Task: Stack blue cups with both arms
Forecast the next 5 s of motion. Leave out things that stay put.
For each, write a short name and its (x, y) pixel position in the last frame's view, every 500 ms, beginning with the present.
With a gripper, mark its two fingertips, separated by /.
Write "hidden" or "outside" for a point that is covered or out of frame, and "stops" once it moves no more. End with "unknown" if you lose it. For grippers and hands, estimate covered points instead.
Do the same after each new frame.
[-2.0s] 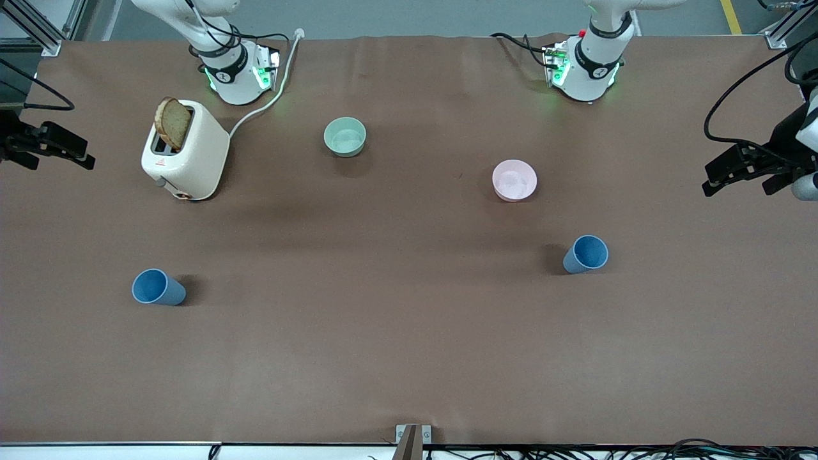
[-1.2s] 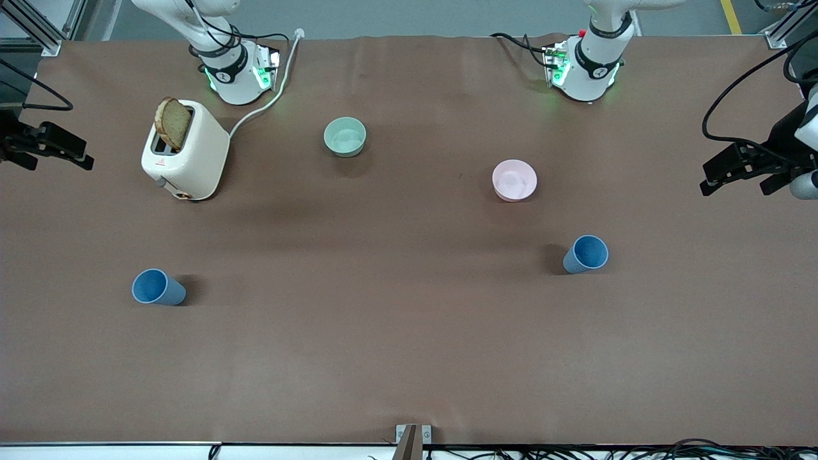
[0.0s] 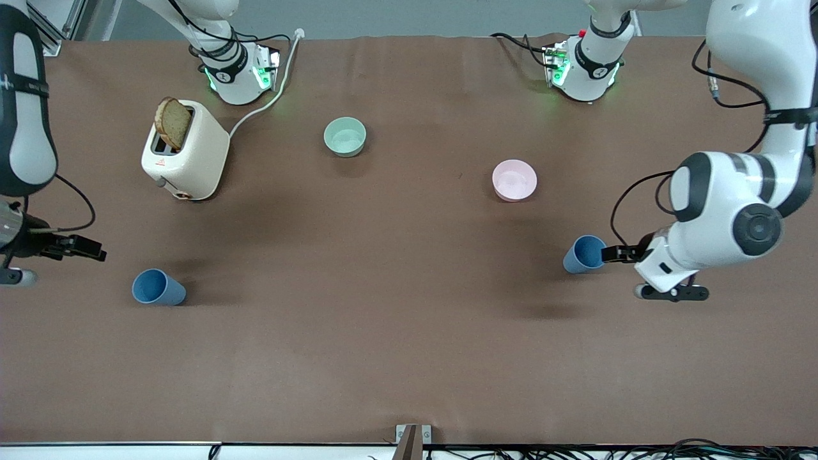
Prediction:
blue cup: (159, 287) (159, 287) (159, 287) (158, 289) (156, 293) (148, 280) (137, 262) (126, 244) (129, 221) (134, 198) (144, 178)
blue cup: (585, 254) (585, 254) (585, 254) (586, 256) (589, 259) hidden hidden hidden hidden hidden (400, 243)
robot's left gripper: (605, 258)/(643, 259) (590, 252)/(625, 253) (588, 250)/(615, 251) (598, 253)/(604, 254) (605, 261)/(607, 261) (579, 256)/(581, 257) (476, 248)/(478, 249) (428, 245)/(429, 246) (416, 243)/(417, 244) (414, 239)/(434, 252) (542, 278)/(590, 289)
robot's right gripper: (63, 256)/(102, 257) (94, 286)/(129, 288) (105, 290)/(140, 291) (111, 293)/(144, 294) (125, 294)/(140, 294) (133, 295)/(136, 295) (135, 284)/(137, 284) (106, 249)/(108, 249) (83, 205)/(86, 205) (85, 172)/(88, 172) (117, 177)/(119, 177)

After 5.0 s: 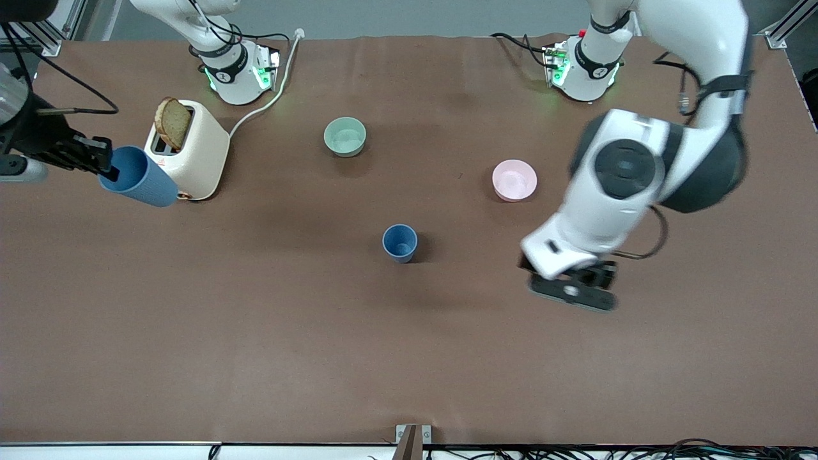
blue cup: (138, 176) (233, 208) (311, 230) (358, 235) (378, 232) (393, 231) (399, 235) stops
robot's left gripper: (533, 275)/(580, 287) (653, 289)/(705, 287) (756, 241)/(809, 232) (727, 220)/(781, 214) (719, 208)/(771, 202) (725, 205)/(778, 199) (715, 192)/(768, 187) (717, 192)/(770, 187) (711, 187)/(767, 186) (708, 180)/(764, 179) (708, 177)/(764, 177)
robot's right gripper: (113, 176)/(116, 176) (212, 207)/(215, 207) (296, 232)/(298, 232) (339, 236)/(341, 236) (359, 233)/(361, 233) (374, 228)/(376, 228) (376, 231)/(381, 231) (350, 237)/(382, 239) (222, 238)/(260, 248) (103, 207)/(145, 216) (45, 167)/(92, 173)

